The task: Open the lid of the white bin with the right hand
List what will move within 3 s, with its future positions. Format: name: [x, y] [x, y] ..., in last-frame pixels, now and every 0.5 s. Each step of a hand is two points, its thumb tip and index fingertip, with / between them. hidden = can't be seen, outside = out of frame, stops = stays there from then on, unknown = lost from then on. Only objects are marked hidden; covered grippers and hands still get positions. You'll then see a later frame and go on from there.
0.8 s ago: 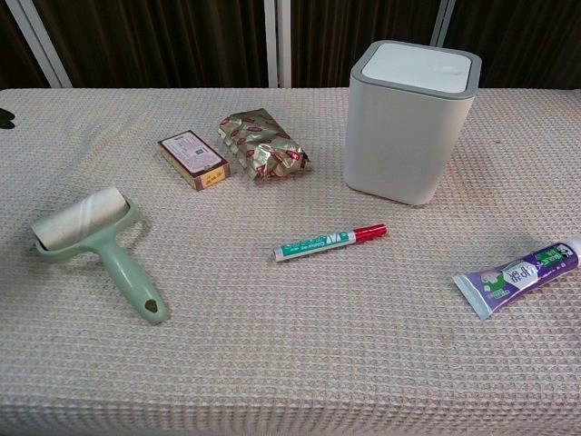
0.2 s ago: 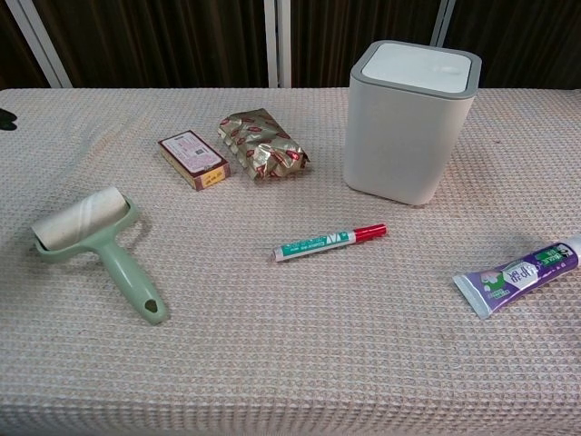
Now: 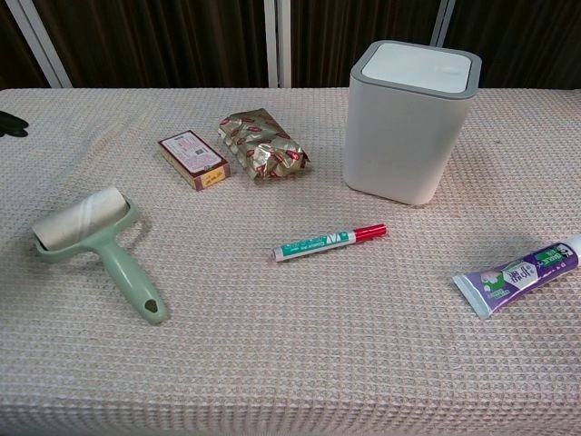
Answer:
white bin lid: [417, 67] [417, 67] [417, 67] [413, 68] [414, 59] [377, 29] [374, 29]
left robot hand: [2, 135]/[27, 134] [8, 141]/[34, 140] [6, 141]/[30, 140] [3, 142]/[28, 141] [2, 140]/[27, 140] [0, 128]/[2, 122] outside
right robot hand: outside [560, 42]/[507, 15] [512, 75]/[467, 53] [488, 96]/[446, 71] [491, 84]/[448, 52] outside outside

